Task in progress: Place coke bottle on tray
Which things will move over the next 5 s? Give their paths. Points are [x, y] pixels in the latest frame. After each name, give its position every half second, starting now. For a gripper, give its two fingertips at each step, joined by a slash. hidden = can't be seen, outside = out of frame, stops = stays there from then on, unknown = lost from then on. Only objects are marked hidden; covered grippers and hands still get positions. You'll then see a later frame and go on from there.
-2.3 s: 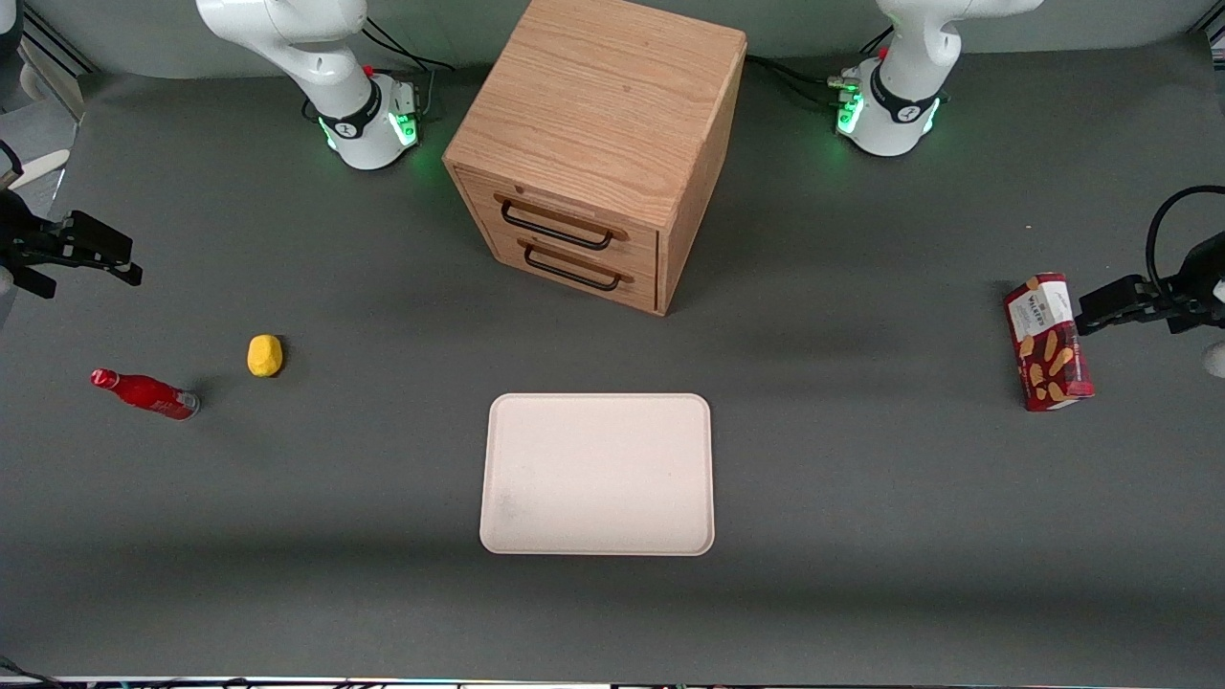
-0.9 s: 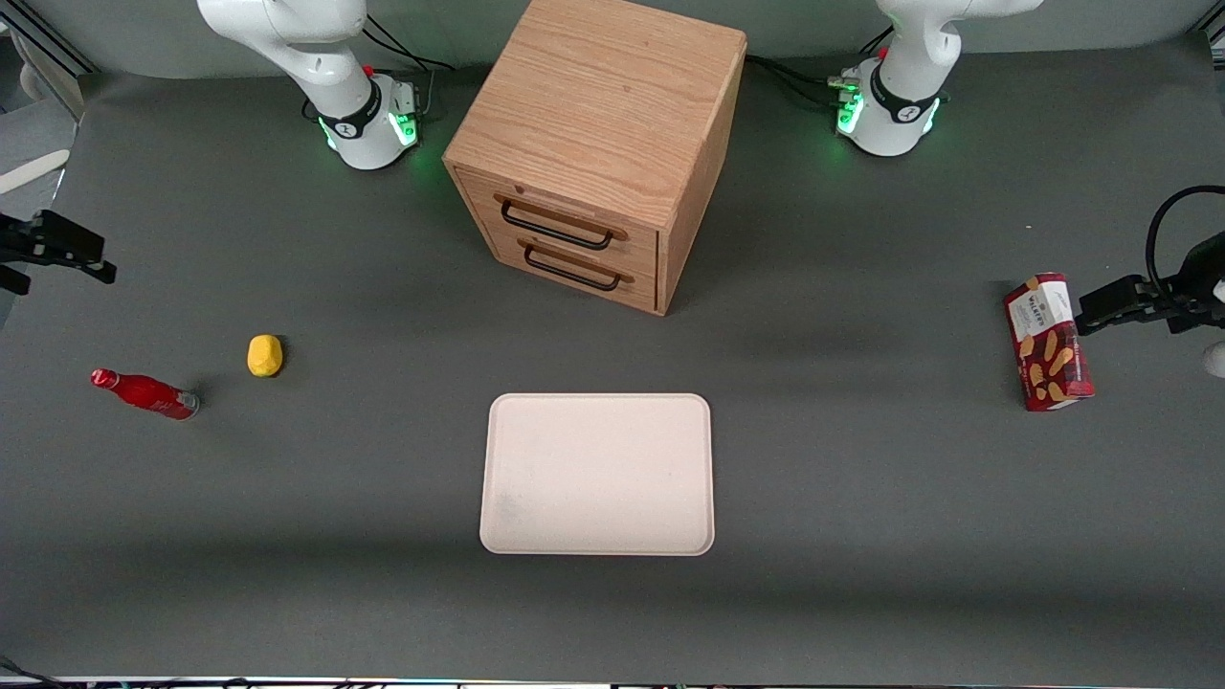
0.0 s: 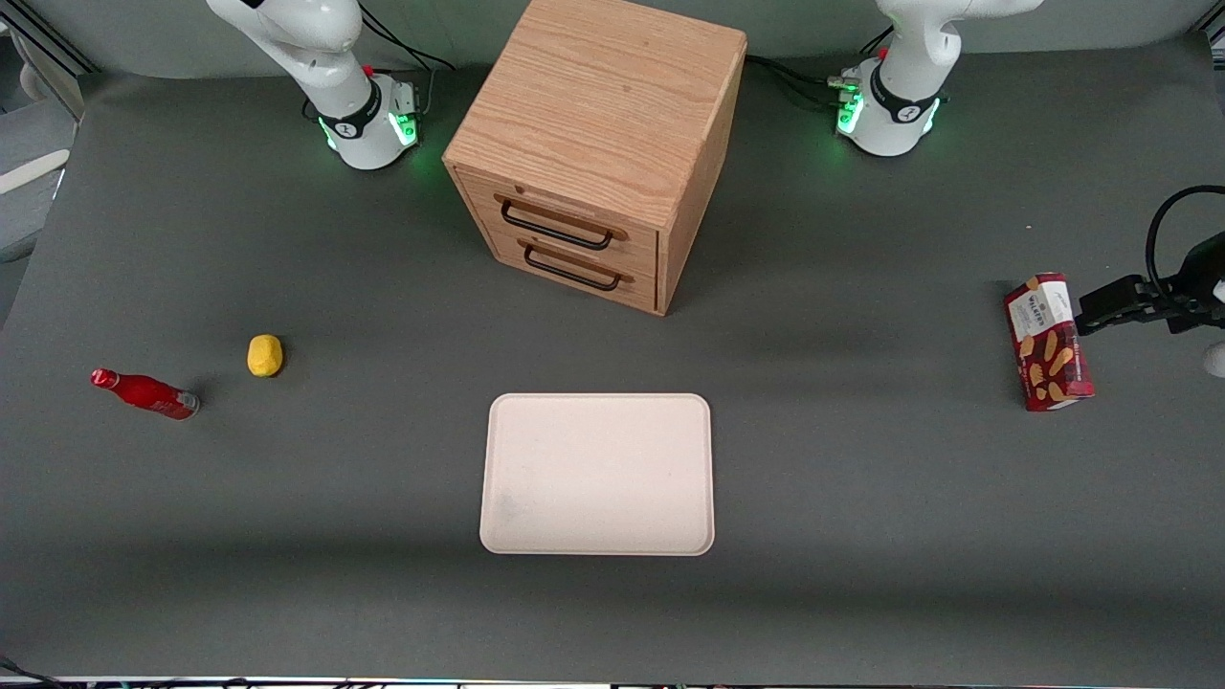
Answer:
gripper: outside outside outside outside/[16, 304] [11, 345]/[74, 329] [46, 369]/[105, 353] [68, 385]/[124, 368] [87, 388]/[140, 372] [91, 391]/[143, 375] [99, 394]/[140, 381] [114, 394]/[131, 388]

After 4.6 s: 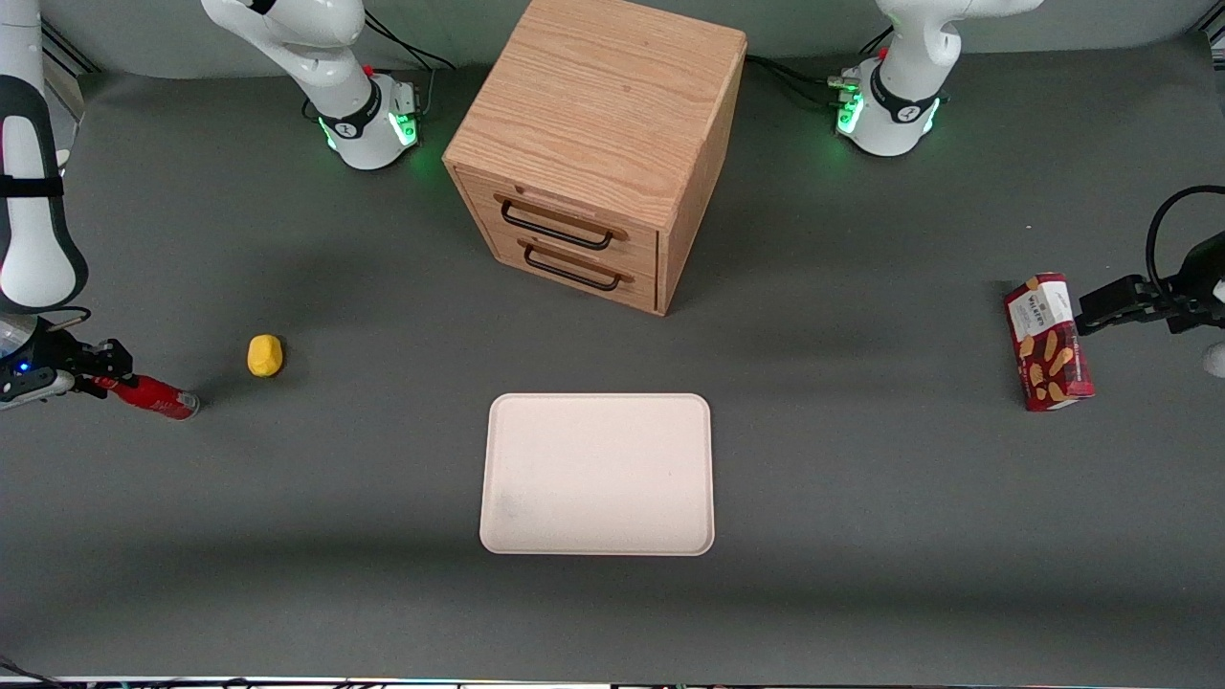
red coke bottle: [149, 394] [153, 392] [134, 392] [57, 350] [31, 321] [73, 310] [115, 300] [276, 300] [421, 312] [469, 379] [495, 428]
gripper: [107, 394]/[137, 385] [114, 394]/[131, 388] [89, 395]/[108, 387] outside/[21, 347] outside outside [32, 288]/[60, 276] [239, 284]/[266, 276] [389, 300]/[415, 296] [435, 360]/[459, 357] [470, 439]/[492, 436]

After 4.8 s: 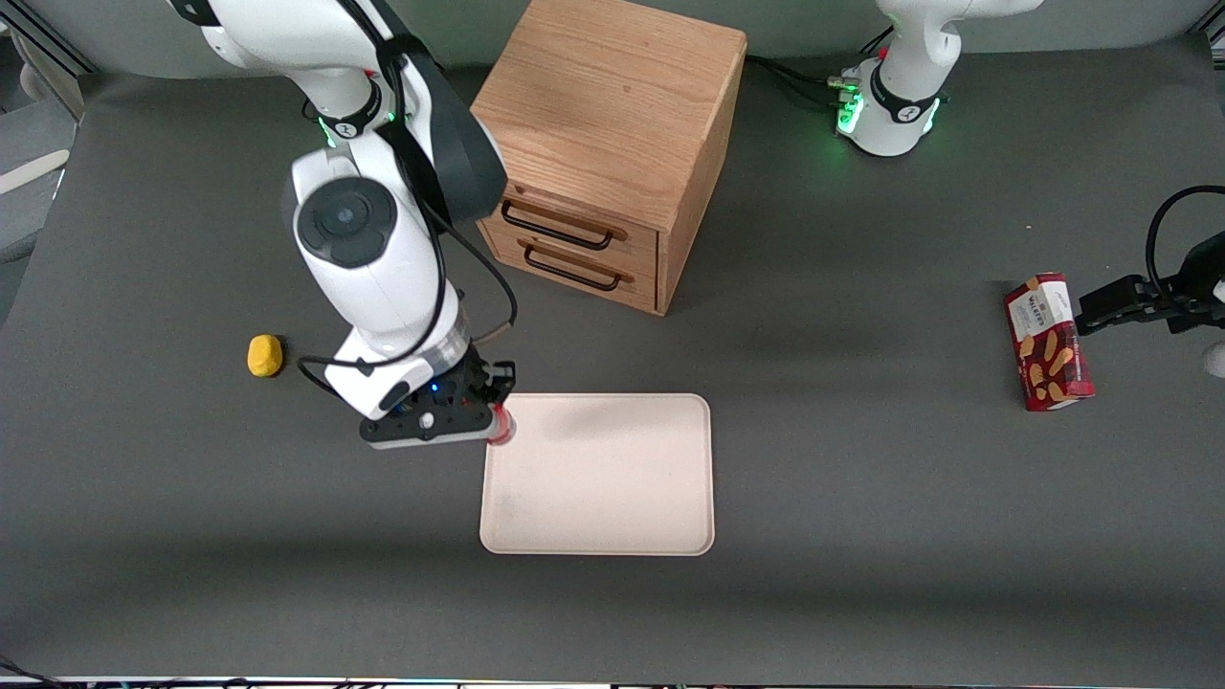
red coke bottle: [492, 421] [498, 437] [504, 453] [509, 467] stops
gripper: [463, 414]/[486, 411] [478, 455]/[498, 454] [491, 463]/[511, 461] [490, 461]/[517, 458] [471, 460]/[531, 453] [440, 406]/[506, 399] [360, 325]/[435, 318] [239, 282]/[316, 278] [104, 284]/[180, 279] [92, 279]/[166, 273] [81, 307]/[154, 301]

